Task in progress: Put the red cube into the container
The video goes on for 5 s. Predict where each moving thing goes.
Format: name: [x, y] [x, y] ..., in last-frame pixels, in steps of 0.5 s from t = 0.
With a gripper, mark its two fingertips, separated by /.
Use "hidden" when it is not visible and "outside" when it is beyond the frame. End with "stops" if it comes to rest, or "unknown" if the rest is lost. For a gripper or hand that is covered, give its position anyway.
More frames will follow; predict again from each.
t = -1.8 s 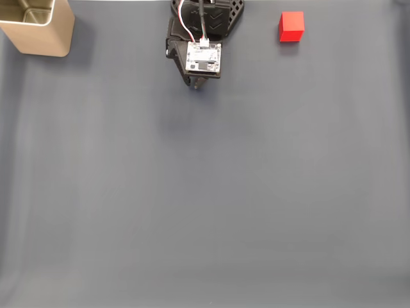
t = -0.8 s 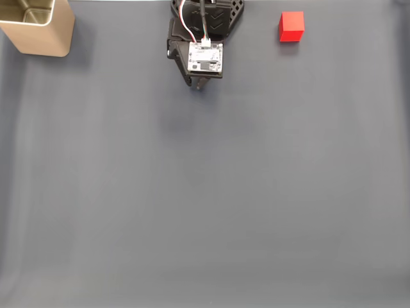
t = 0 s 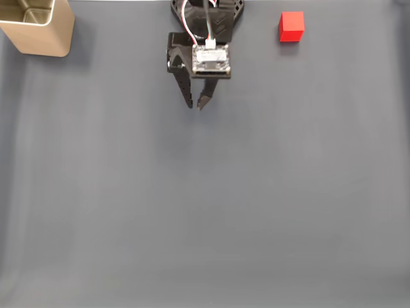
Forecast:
red cube: [291, 26] [291, 26] [291, 26] [291, 26] [291, 26] [291, 26] [291, 26] [291, 26] [286, 37] [229, 51] [159, 65]
gripper: [191, 108]/[191, 108] [227, 96]/[227, 96] [281, 63]/[292, 53] [289, 31]/[303, 4] [278, 20]/outside [282, 29]/outside [280, 35]/[288, 6] [286, 37]/[292, 14] [286, 43]/[290, 31] [259, 85]/[270, 76] [183, 114]/[198, 113]

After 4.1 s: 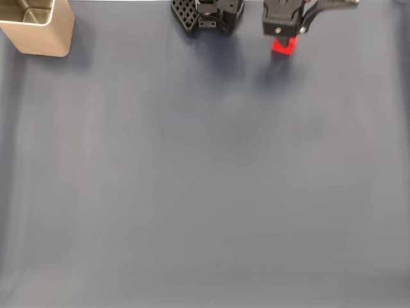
red cube: [285, 40] [215, 54] [145, 67] [89, 78] hidden hidden hidden hidden [9, 0] [33, 15] [42, 21]
gripper: [280, 49]/[285, 37] [249, 95]/[261, 88] [162, 112]/[178, 113] [65, 56]/[79, 66] outside outside outside outside outside outside outside

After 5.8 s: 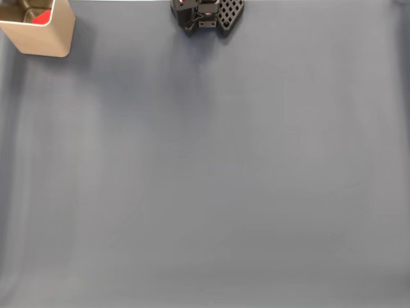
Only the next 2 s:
gripper: outside [100, 100]/[101, 100] [181, 103]/[181, 103] [189, 91]/[189, 91] [193, 77]/[193, 77]

